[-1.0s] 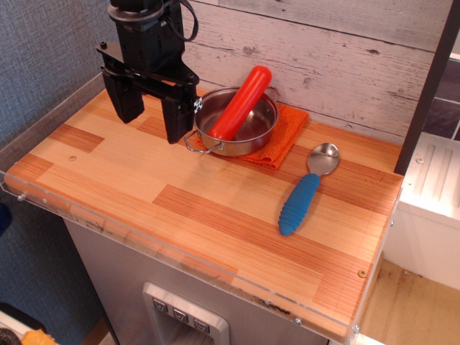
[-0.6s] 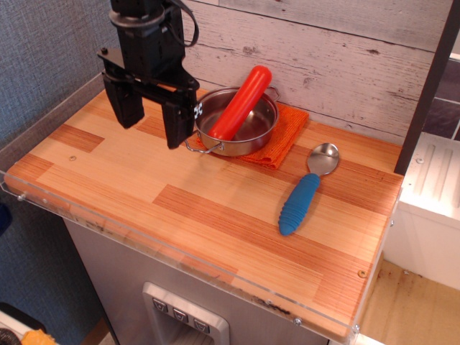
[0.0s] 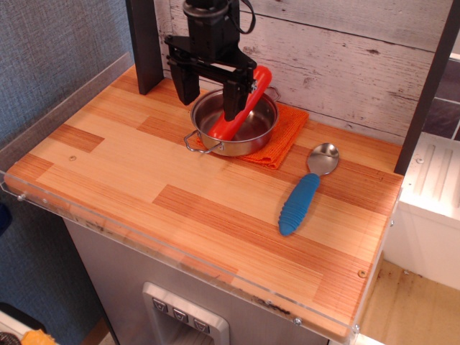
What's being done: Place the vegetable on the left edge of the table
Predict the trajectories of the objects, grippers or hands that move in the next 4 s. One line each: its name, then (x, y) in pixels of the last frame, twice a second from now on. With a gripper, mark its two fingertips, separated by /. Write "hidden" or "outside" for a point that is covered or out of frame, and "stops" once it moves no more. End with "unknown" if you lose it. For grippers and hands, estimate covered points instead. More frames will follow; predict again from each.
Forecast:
red toy sausage: (241, 103) (241, 103) (238, 95) (230, 75) (143, 73) (80, 102) (91, 125) (102, 134) (100, 134)
black robot gripper: (188, 101)/(232, 118) (208, 114)/(248, 129) (208, 113)/(244, 126) (206, 93)/(233, 102) (120, 92)/(146, 101) (56, 119)/(83, 128) (48, 135)/(83, 149) (40, 121)/(77, 140) (29, 103)/(70, 120)

